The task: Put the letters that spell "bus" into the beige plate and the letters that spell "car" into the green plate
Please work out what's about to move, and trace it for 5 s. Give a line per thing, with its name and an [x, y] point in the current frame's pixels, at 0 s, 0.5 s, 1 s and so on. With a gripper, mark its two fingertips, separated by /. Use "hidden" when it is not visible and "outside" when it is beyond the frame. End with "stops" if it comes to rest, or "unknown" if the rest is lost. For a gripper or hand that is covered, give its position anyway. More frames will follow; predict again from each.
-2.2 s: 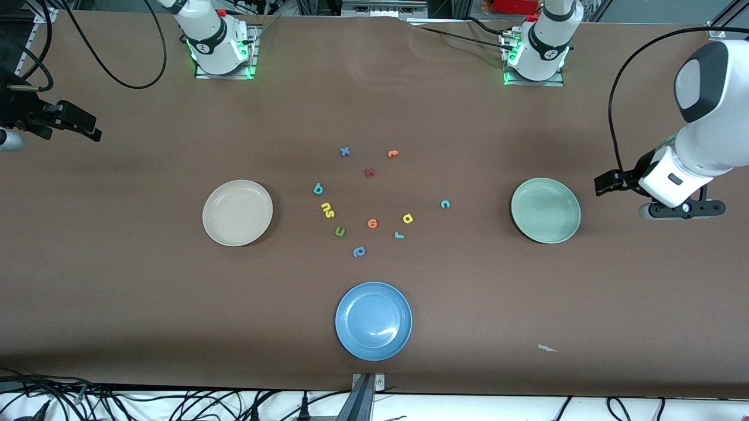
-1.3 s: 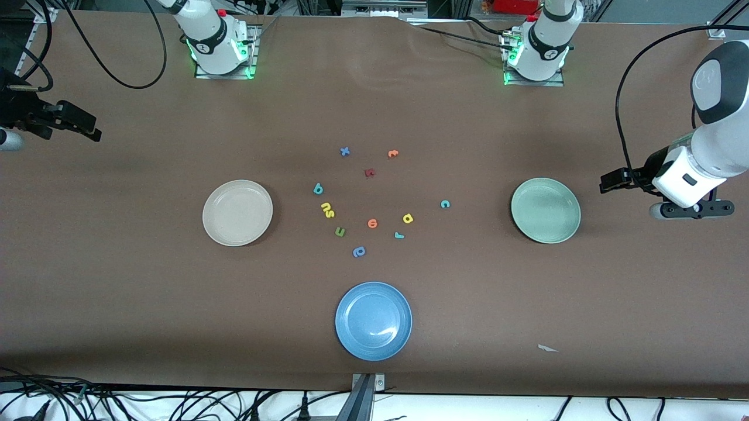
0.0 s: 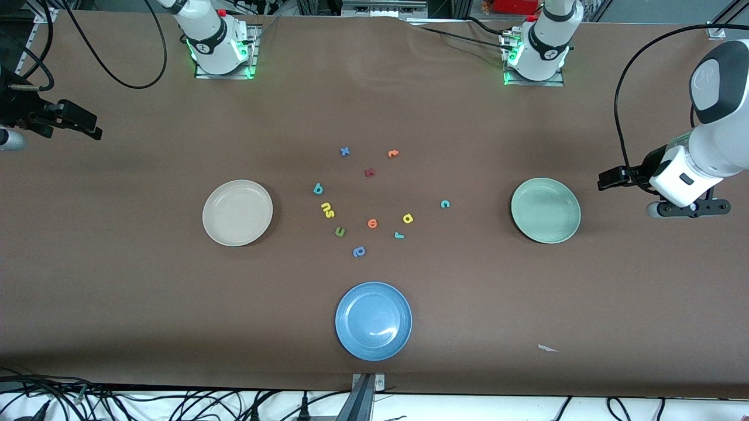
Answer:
robot's left gripper: [600, 186]/[640, 185] [602, 187]/[642, 186] [602, 187]/[642, 186] [602, 187]/[642, 186] [602, 187]/[642, 186] [602, 187]/[642, 186] [602, 187]/[642, 186] [600, 187]/[640, 186] [594, 187]/[634, 186] [547, 188]/[586, 183] [483, 206]/[516, 196]
robot's right gripper: [54, 134]/[99, 136] [55, 133]/[100, 135] [55, 133]/[100, 135] [56, 133]/[101, 134] [56, 131]/[101, 133] [56, 133]/[101, 135] [59, 137]/[104, 138] [61, 134]/[105, 136] [104, 134]/[147, 132] [204, 180]/[241, 172] [256, 196]/[291, 187]

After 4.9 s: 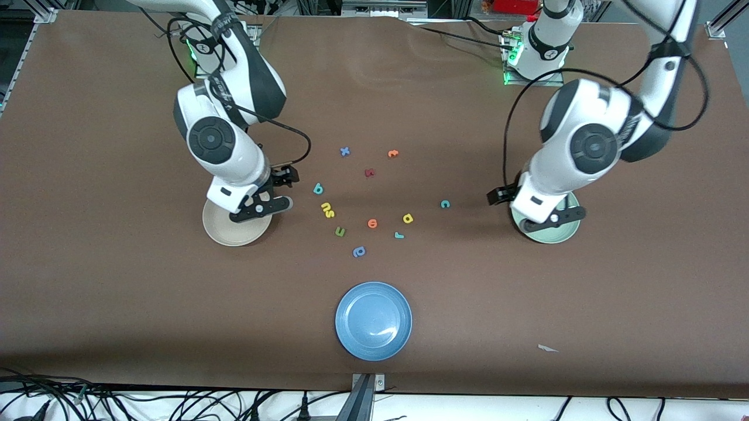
robot's left gripper: [495, 201]/[530, 192] [456, 214]/[485, 203] [438, 207]/[463, 197] [435, 206]/[459, 198] [436, 206]/[459, 199] [438, 208]/[456, 203] [438, 209]/[456, 203] [442, 209]/[452, 205] [446, 213]/[454, 210] [495, 204]/[504, 200] [553, 204]/[562, 202]
robot's right gripper: [253, 194]/[288, 185] [270, 213]/[303, 207] [298, 211]/[322, 206] [309, 208]/[329, 204] [316, 207]/[331, 204] [318, 208]/[330, 205] [308, 209]/[317, 207] [247, 206]/[257, 204] [237, 203]/[252, 201] [232, 201]/[265, 202] [277, 189]/[303, 203]

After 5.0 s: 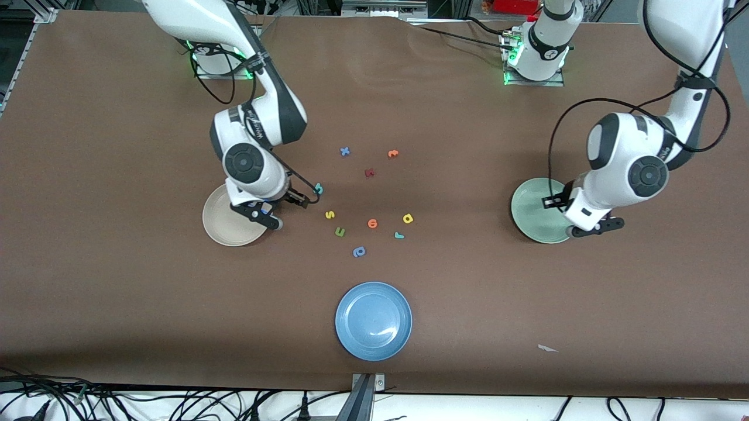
teal letter b: [318, 188] hidden hidden hidden hidden hidden hidden hidden hidden [231, 200] [231, 200]
robot's left gripper: [548, 204]/[557, 202] [560, 212]/[570, 211] [545, 214]/[574, 208] [487, 208]/[514, 194] [433, 212]/[454, 190] [415, 225]/[434, 203] [408, 223]/[428, 204] [402, 228]/[421, 211] [401, 227]/[417, 212] [406, 225]/[415, 217] [408, 225]/[414, 219]
robot's right gripper: [273, 189]/[299, 202] [305, 190]/[321, 204] [309, 184]/[324, 197] [313, 184]/[325, 195] [315, 187]/[322, 193] [300, 188]/[307, 193] [242, 193]/[250, 197] [222, 197]/[233, 201] [241, 195]/[272, 203] [296, 200]/[316, 208] [311, 208]/[327, 221]

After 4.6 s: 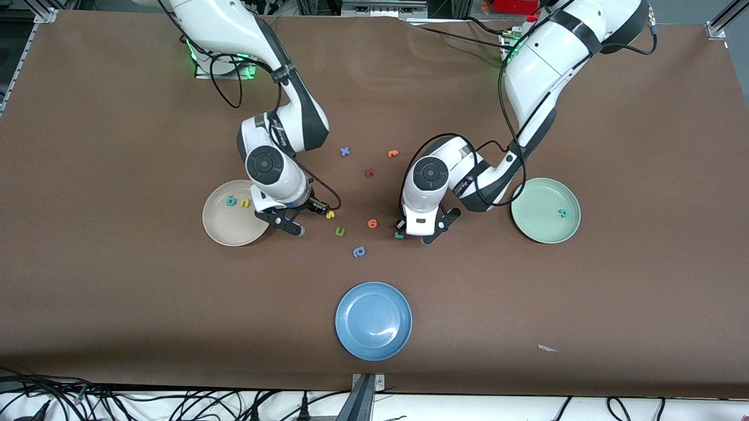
yellow letter u: [330, 214] hidden hidden hidden hidden hidden hidden [249, 209] stops
yellow letter a: hidden hidden hidden [487, 202] [512, 209] [538, 216] hidden [543, 219] stops
robot's left gripper: [407, 225]/[414, 218] [409, 226]/[416, 220] [430, 216]/[437, 210] [501, 211]/[509, 206] [550, 216]/[559, 212] [550, 217]/[563, 211] [510, 217]/[539, 202] [443, 231]/[465, 208] [421, 239]/[433, 212] [405, 245]/[413, 218] [397, 250]/[402, 228]
robot's right gripper: [301, 202]/[320, 211] [316, 208]/[332, 220] [321, 209]/[336, 221] [323, 211]/[333, 219] [317, 212]/[322, 216] [257, 208]/[264, 211] [240, 207]/[256, 212] [217, 198]/[250, 208] [131, 176]/[172, 184] [94, 158]/[139, 163] [108, 170]/[153, 171]

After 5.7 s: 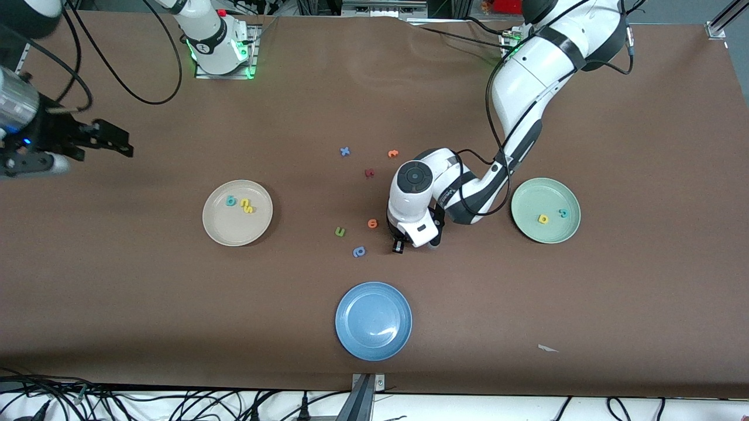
teal letter r: hidden hidden hidden [518, 225] [538, 217] [530, 212] [522, 210] stops
robot's left gripper: [398, 246]/[400, 237] [400, 247]/[401, 244] [422, 233]/[423, 230] [502, 223]/[504, 220] [545, 218]/[548, 216] [547, 217]/[562, 203] [571, 225]/[601, 203] [609, 208]/[649, 193] [648, 177]/[688, 166] [643, 190]/[685, 181] [630, 199]/[674, 196]
robot's right gripper: [84, 156]/[129, 152] [73, 140]/[119, 137] [74, 138]/[120, 138] [78, 138]/[123, 138] stops

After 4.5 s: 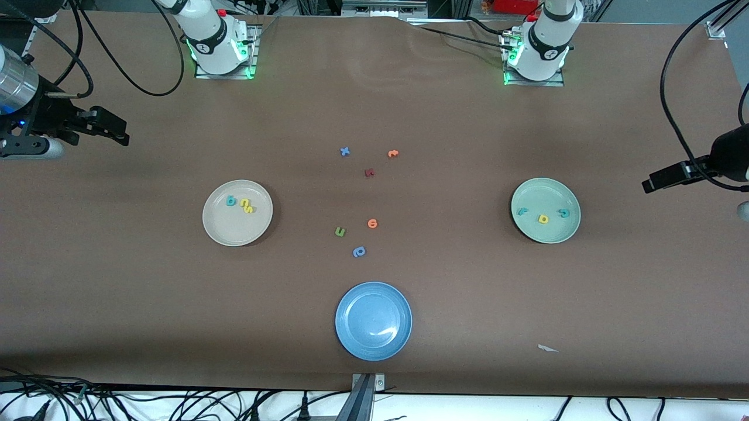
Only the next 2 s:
robot's left gripper: [644, 187]/[687, 178] [628, 199]/[673, 196] [634, 199]/[680, 195] [631, 198]/[677, 195] [628, 198]/[673, 195]

